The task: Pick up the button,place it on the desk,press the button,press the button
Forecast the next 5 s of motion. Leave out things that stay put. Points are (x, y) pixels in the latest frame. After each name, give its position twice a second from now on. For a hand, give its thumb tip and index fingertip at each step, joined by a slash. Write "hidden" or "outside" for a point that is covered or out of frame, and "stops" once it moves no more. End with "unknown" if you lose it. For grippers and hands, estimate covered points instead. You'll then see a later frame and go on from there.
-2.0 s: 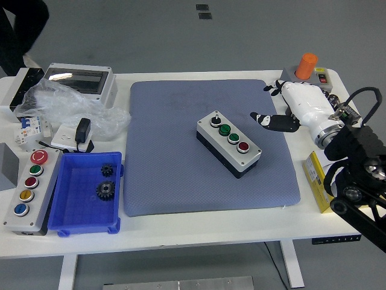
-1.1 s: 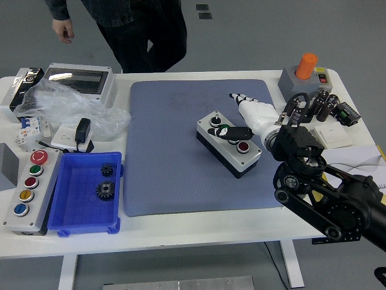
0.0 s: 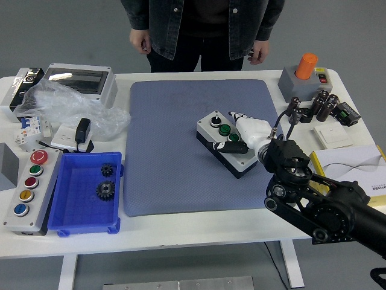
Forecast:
grey four-button control box: (229, 144) (225, 149) (220, 151) (217, 150) (214, 146) (202, 144) (189, 146) (197, 148) (201, 150) (203, 151) (204, 150)
white and black robot hand: (207, 145)/(229, 113) (207, 157)/(226, 120) (205, 158)/(222, 121) (205, 156)/(221, 127) (202, 154)/(217, 124) (193, 155)/(202, 121) (184, 162)/(180, 126) (193, 162)/(187, 128) (197, 165)/(189, 131) (198, 166)/(192, 132) (199, 164)/(194, 130)
human hand on the left: (148, 50)/(147, 53) (147, 59)/(142, 58) (145, 57)/(140, 56) (146, 56)/(142, 58) (145, 55)/(143, 60) stops
human hand on the right: (252, 61)/(253, 64) (252, 63)/(253, 66) (244, 63)/(245, 66) stops

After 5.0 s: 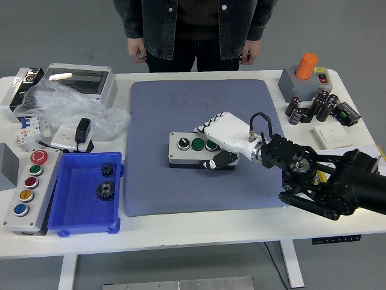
white and black robot hand: (199, 164)/(194, 130) (201, 163)/(197, 130) (207, 165)/(191, 126) (210, 159)/(194, 113) (220, 149)/(217, 97) (230, 165)/(220, 117) (242, 151)/(226, 132) (240, 158)/(227, 140) (239, 161)/(225, 141) (237, 151)/(223, 131) (234, 131)/(224, 109)
human hand on the left: (145, 55)/(144, 60) (145, 56)/(144, 61) (145, 56)/(144, 61) (145, 56)/(144, 61) (145, 56)/(144, 61) (145, 56)/(144, 61) (145, 56)/(144, 61) (144, 52)/(143, 57) (117, 29)/(118, 33) outside outside
human hand on the right: (243, 62)/(244, 65) (243, 62)/(244, 65) (243, 62)/(244, 65) (243, 62)/(244, 65) (243, 62)/(244, 65) (243, 62)/(244, 65) (243, 62)/(244, 65) (241, 61)/(243, 64) (156, 58)/(162, 61) (54, 55)/(59, 59) outside

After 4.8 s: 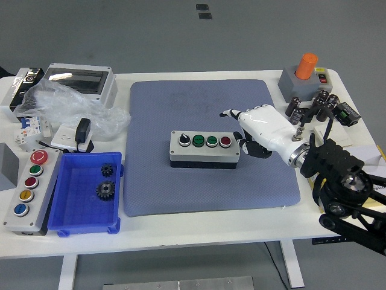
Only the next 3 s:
white and black robot hand: (235, 134)/(220, 115) (232, 127)/(229, 100) (233, 114)/(252, 76) (281, 85)/(281, 63) (302, 77)/(280, 70) (304, 74)/(274, 73) (299, 74)/(269, 73)

